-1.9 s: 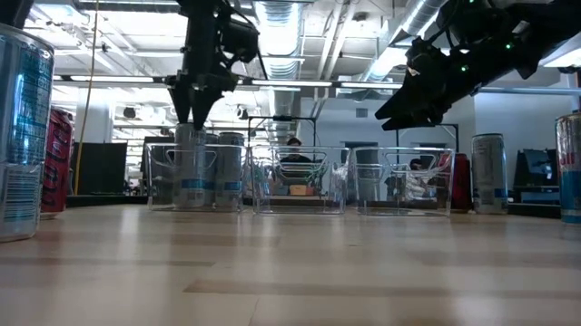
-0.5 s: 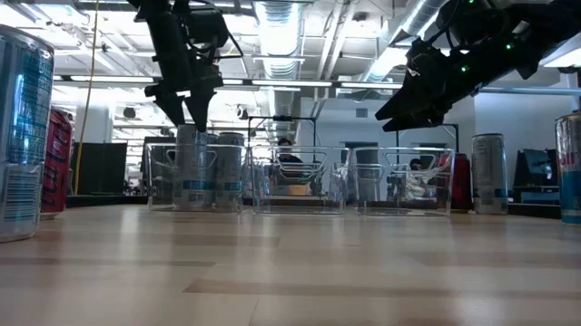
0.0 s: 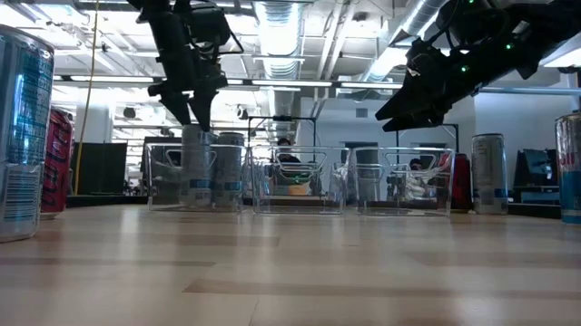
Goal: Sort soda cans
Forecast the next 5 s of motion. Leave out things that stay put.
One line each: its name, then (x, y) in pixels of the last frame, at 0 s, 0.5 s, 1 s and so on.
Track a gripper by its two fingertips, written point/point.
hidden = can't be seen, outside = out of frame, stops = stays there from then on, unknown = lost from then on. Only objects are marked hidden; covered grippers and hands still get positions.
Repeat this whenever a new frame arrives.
robot's left gripper: (189, 129)/(203, 130) (184, 130)/(199, 132) (184, 129)/(203, 131) (192, 92)/(209, 92) (207, 62)/(220, 54) (216, 55)/(224, 44) (211, 33)/(218, 24) (200, 19)/(207, 9) (196, 24)/(202, 14) (196, 30)/(201, 21) (194, 21)/(199, 11)
robot's right gripper: (374, 118)/(383, 130) (374, 118)/(383, 130) (374, 116)/(382, 128) (365, 94)/(375, 109) (383, 109)/(397, 119) (405, 98)/(421, 106) (445, 117)/(466, 118) (446, 121)/(470, 122) (460, 133)/(487, 127) (472, 143)/(494, 132) (447, 133)/(470, 126)

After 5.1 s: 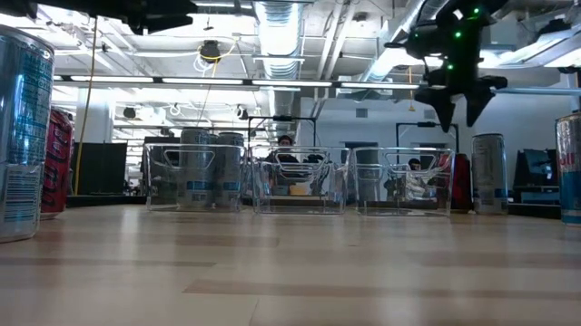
silver Celsius can: (489, 174) (489, 174) (529, 188) (536, 190) (525, 198) (486, 201) (459, 200) (466, 200) (467, 200) (461, 200) (432, 177)
robot's left gripper: (193, 21)/(199, 11) (192, 17)/(197, 10) (189, 9)/(194, 2) (189, 8)/(194, 1) (189, 6)/outside (188, 4)/outside (188, 4)/outside (191, 8)/(197, 0) (195, 10)/(201, 4) stops
robot's right gripper: (444, 132)/(469, 126) (460, 139)/(491, 131) (478, 146)/(511, 136) (517, 181)/(552, 165) (483, 185)/(517, 179) (440, 124)/(459, 140) (466, 141)/(448, 147) (499, 167)/(454, 156) (498, 186)/(450, 172) (494, 217)/(444, 203) (451, 198)/(415, 189)

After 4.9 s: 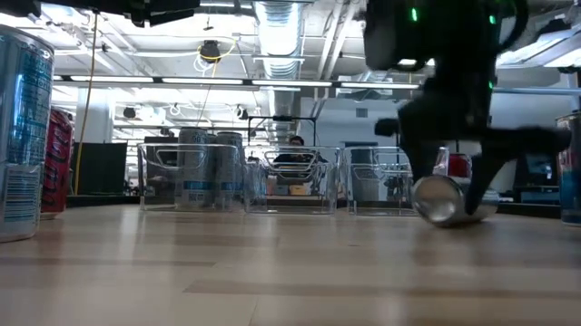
silver Celsius can: (453, 201) (350, 81) (300, 0) (281, 0) (283, 0) (275, 0) (284, 20) (326, 81) (368, 141) (409, 202) (438, 203)
robot's left gripper: (195, 13)/(201, 6) (197, 13)/(201, 7) outside (277, 34)/(274, 24) (274, 26)/(272, 21) (263, 22)/(260, 16) (262, 30)/(259, 27) (262, 27)/(260, 23) (279, 64)/(273, 56) (331, 144)/(317, 148) (358, 167)/(342, 171)
robot's right gripper: (468, 213)/(426, 202) (344, 39)/(326, 46) outside outside outside outside outside/(299, 11) (328, 19)/(326, 45) (454, 72)/(443, 94) (529, 78)/(505, 97) (550, 72)/(520, 94)

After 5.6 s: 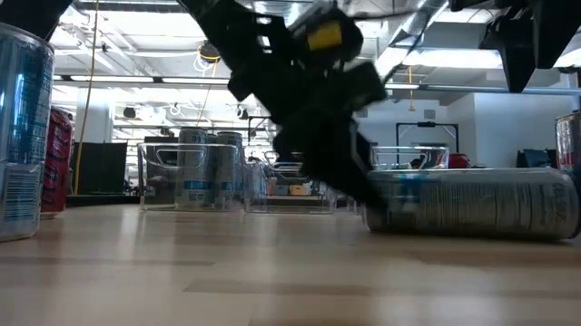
silver Celsius can: (472, 204) (472, 203) (473, 203) (461, 149) (420, 63) (361, 43) (327, 51) (306, 52) (307, 43) (307, 35) (308, 28)
robot's left gripper: (388, 201)/(380, 205) (405, 197)/(401, 203) (405, 197)/(402, 201) (406, 151)/(408, 146) (370, 62)/(367, 46) (315, 51)/(315, 39) (284, 62)/(285, 52) (278, 62)/(279, 52) (278, 50)/(278, 38) stops
robot's right gripper: (546, 71)/(518, 93) (543, 71)/(516, 93) (525, 77)/(503, 94) (475, 64)/(469, 75) outside/(471, 21) (411, 20)/(428, 27) outside/(352, 8) (325, 17)/(336, 33) outside outside/(359, 9) outside/(346, 19)

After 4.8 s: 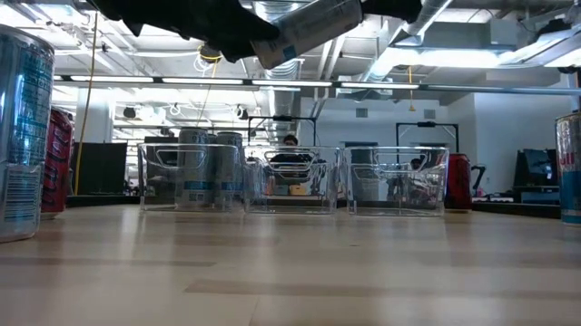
silver Celsius can: (308, 30) (308, 26) (308, 22) (308, 18) (300, 24) (293, 30) (261, 65) (237, 114) (234, 148) (232, 161) (231, 167)
robot's left gripper: (280, 46)/(278, 34) (281, 43)/(279, 30) (282, 39)/(278, 25) (282, 39)/(279, 25) (278, 58)/(274, 41) (222, 45)/(222, 29) (187, 41)/(191, 27) (184, 45)/(189, 33) stops
robot's right gripper: outside/(357, 9) outside/(342, 28) (330, 1)/(328, 32) outside/(328, 20) outside/(328, 5) outside (269, 46)/(274, 58) (246, 94)/(253, 103) (242, 133)/(249, 139) (242, 139)/(249, 144) (237, 146)/(246, 151)

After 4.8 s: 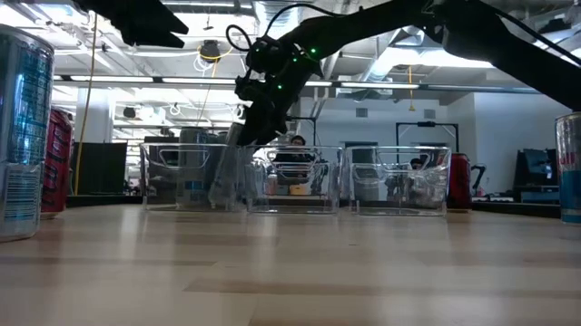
clear plastic bin: (398, 181) (398, 181) (398, 181) (398, 181) (398, 181) (400, 181) (411, 181) stops
robot's left gripper: (184, 45)/(189, 34) (184, 45)/(189, 34) (184, 46)/(188, 34) (184, 46)/(189, 34) (184, 46)/(188, 34) (183, 47)/(188, 36) (179, 51)/(187, 42) (158, 70)/(165, 61) (114, 106)/(114, 92) (73, 94)/(67, 79) (22, 113)/(2, 97)
robot's right gripper: (240, 147)/(247, 152) (234, 143)/(245, 150) (242, 147)/(254, 154) (230, 147)/(237, 152) (233, 155)/(237, 158) (243, 161)/(247, 164) (245, 135)/(249, 139) (265, 47)/(266, 55) outside outside (333, 12)/(333, 23)

